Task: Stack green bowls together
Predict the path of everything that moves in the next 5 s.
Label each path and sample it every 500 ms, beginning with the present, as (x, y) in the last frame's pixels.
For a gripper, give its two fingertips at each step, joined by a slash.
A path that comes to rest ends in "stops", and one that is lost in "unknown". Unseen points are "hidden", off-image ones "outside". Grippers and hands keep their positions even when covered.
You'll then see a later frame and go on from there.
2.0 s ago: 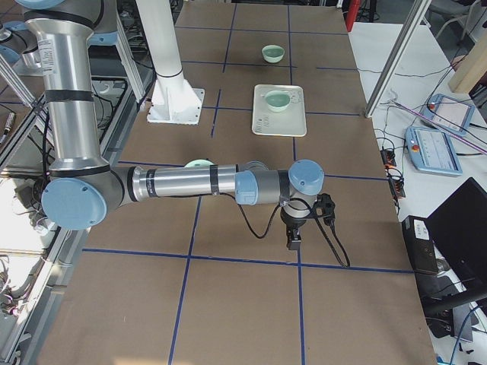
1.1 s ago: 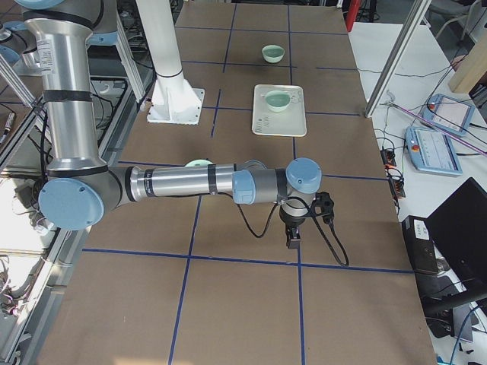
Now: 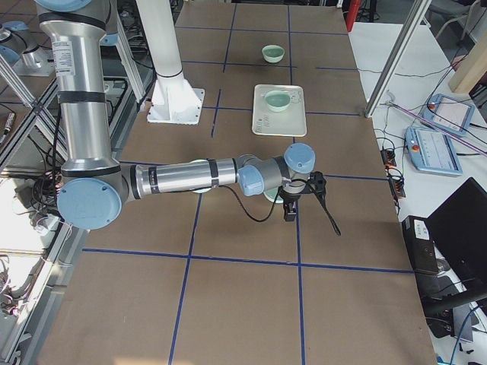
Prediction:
green bowl: (279, 190) (279, 190) (279, 190) (282, 169) (285, 147) (281, 100) (280, 95) stops
robot's right gripper: (283, 193)/(286, 216) (279, 187)/(280, 206) (278, 194)/(278, 210) (278, 200)/(278, 202) (280, 157)/(280, 158) (276, 109)/(276, 109) (275, 100)/(275, 100) (273, 100)/(273, 101) (274, 101)/(274, 102) (274, 101)/(273, 102) (276, 97)/(272, 106)

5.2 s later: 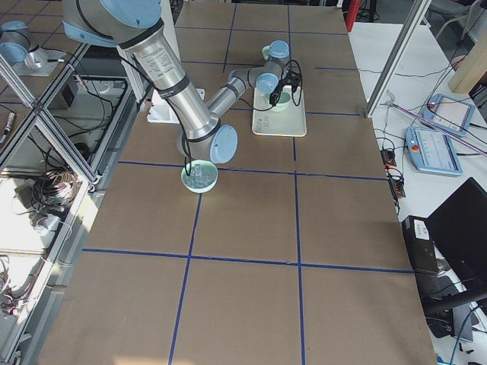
green bowl: (273, 53) (273, 53) (273, 53) (273, 53) (277, 64) (281, 77) (281, 84) (279, 89) (278, 91) stops
robot's left gripper: (282, 2)/(279, 6) (273, 35)/(273, 41) (271, 44)/(271, 50) (270, 49)/(270, 51) (276, 51)/(276, 51) (278, 70)/(279, 70) (277, 82)/(277, 83) (275, 85)/(275, 85) stops
robot's right gripper: (280, 91)/(274, 105) (288, 101)/(282, 117) (289, 107)/(283, 124) (288, 108)/(283, 124) (291, 108)/(285, 124) (296, 127)/(291, 145) (296, 133)/(293, 151) stops

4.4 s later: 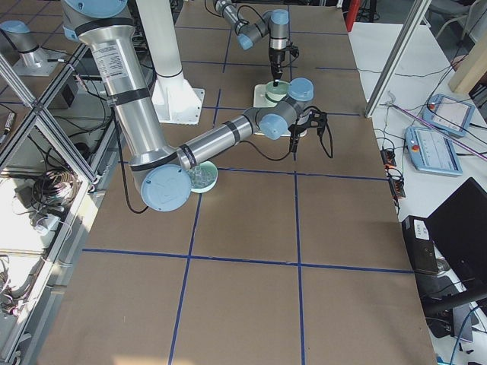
robot's left gripper: (274, 86)/(274, 86) (274, 86)/(274, 86) (274, 87)/(275, 89) (277, 75)/(280, 80) (286, 42)/(285, 48) (294, 5)/(289, 12) outside outside outside stops
robot's right gripper: (296, 132)/(293, 151) (296, 132)/(293, 151) (296, 132)/(293, 150) (297, 132)/(294, 151) (303, 156)/(302, 176) (309, 209)/(314, 232) (309, 222)/(317, 248) (310, 218)/(318, 244) (307, 218)/(315, 244) (303, 217)/(311, 242) (298, 216)/(305, 241)

